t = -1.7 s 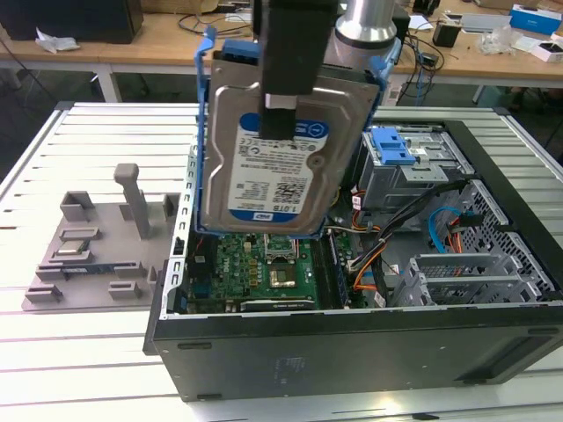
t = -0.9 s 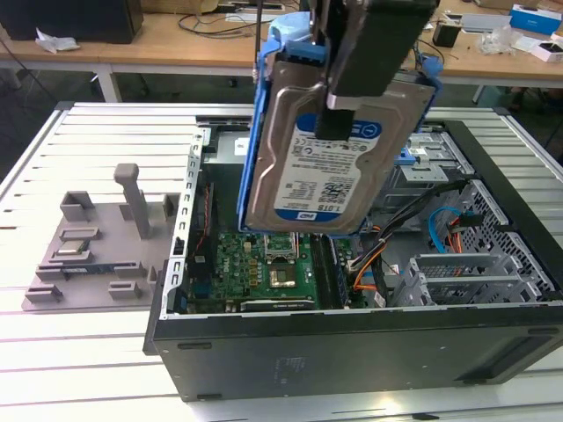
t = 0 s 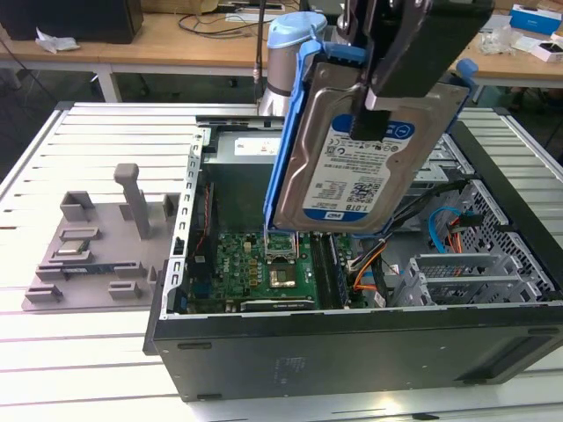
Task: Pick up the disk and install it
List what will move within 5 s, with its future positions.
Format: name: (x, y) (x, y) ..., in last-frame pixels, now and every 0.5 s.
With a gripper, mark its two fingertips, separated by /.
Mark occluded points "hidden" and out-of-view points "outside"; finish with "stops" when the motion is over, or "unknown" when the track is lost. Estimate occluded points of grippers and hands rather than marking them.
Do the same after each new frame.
hard disk in blue caddy: (359, 144) (370, 143) (383, 143) (398, 143) (408, 143) (419, 143) (435, 143) (449, 143) (468, 143) (483, 144) (495, 144)
gripper: (348, 116)/(356, 138) (359, 116)/(369, 138) (368, 116)/(378, 138) (388, 116)/(399, 138) (398, 117)/(410, 139) (408, 117)/(421, 139) (419, 117)/(432, 139) (442, 118)/(458, 140) (460, 119)/(477, 141) (476, 119)/(494, 141) (490, 120)/(508, 142)

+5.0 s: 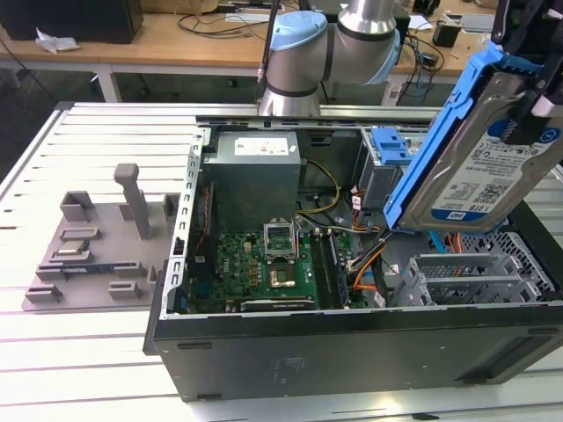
hard disk in blue caddy: (495, 144) (508, 145) (522, 145) (525, 149) (525, 155) (525, 160) (525, 165) (526, 170) (528, 175) (529, 180) (529, 187)
gripper: (490, 120)/(508, 142) (501, 121)/(521, 142) (514, 121)/(534, 143) (521, 125)/(541, 147) (517, 136)/(536, 158) (517, 140)/(536, 162) (519, 144)/(537, 165) (520, 147)/(539, 169) (521, 151)/(539, 172) (519, 159)/(537, 181) (521, 170)/(538, 192)

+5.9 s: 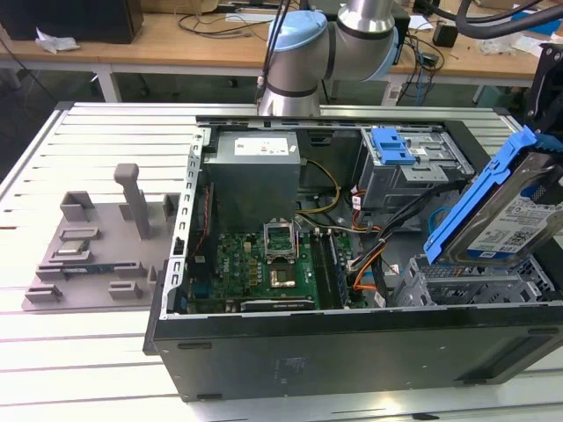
hard disk in blue caddy: (526, 201) (526, 201) (524, 204) (519, 211) (516, 215) (510, 223) (502, 229) (494, 236) (487, 244) (464, 266) (448, 282)
gripper: (519, 180)/(535, 201) (519, 180)/(535, 201) (517, 182)/(533, 203) (513, 188)/(528, 209) (512, 191)/(527, 212) (502, 204)/(516, 225) (490, 212)/(503, 233) (480, 216)/(492, 237) (473, 226)/(484, 247) stops

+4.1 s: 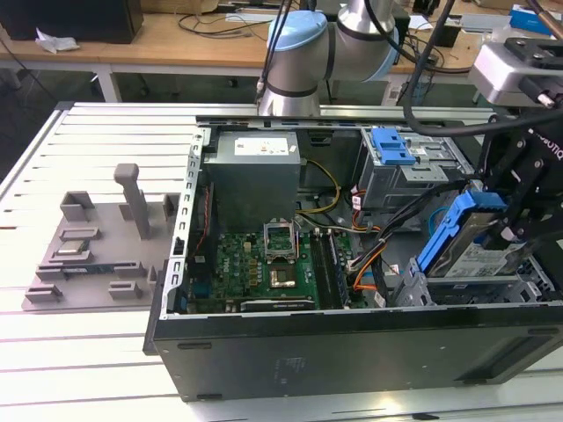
hard disk in blue caddy: (486, 245) (459, 272) (448, 282) stops
gripper: (473, 226)/(484, 247) (473, 226)/(484, 247) (471, 223)/(486, 250) (476, 234)/(479, 240) (478, 237)/(478, 237) (478, 237)/(478, 237) (487, 231)/(487, 231) (490, 221)/(490, 222) (488, 221)/(488, 221) (483, 217)/(483, 218) (482, 217)/(483, 218)

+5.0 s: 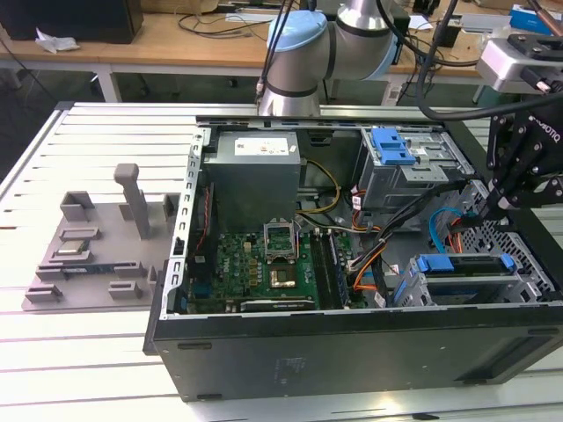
black power connector with red and orange wires: (467, 223) (467, 223) (467, 223) (467, 223) (467, 224) (467, 225) (468, 226) (468, 228) (471, 234) (474, 240) (478, 245)
gripper: (482, 217)/(483, 218) (481, 215)/(484, 220) (477, 209)/(487, 227) (472, 213)/(482, 231) (466, 212)/(476, 230) (464, 217)/(473, 234) (465, 220)/(471, 232) (467, 224)/(469, 229) (470, 229)/(472, 233) (475, 238)/(478, 243) (479, 244)/(481, 249)

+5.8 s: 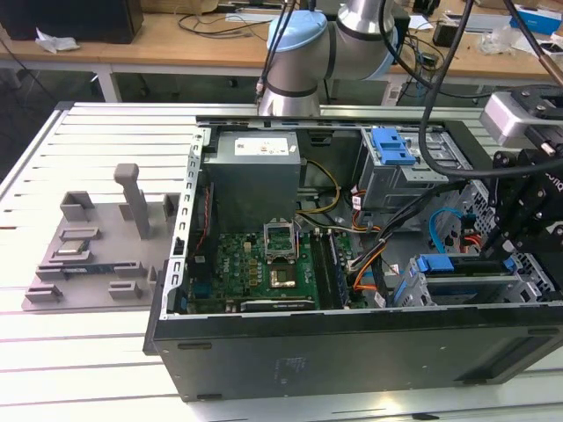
gripper: (484, 252)/(487, 258) (482, 253)/(485, 258) (480, 252)/(482, 257) (477, 255)/(480, 260) (477, 255)/(480, 260) (479, 248)/(484, 259) (485, 237)/(491, 247) (485, 228)/(490, 236) (487, 226)/(487, 226) stops

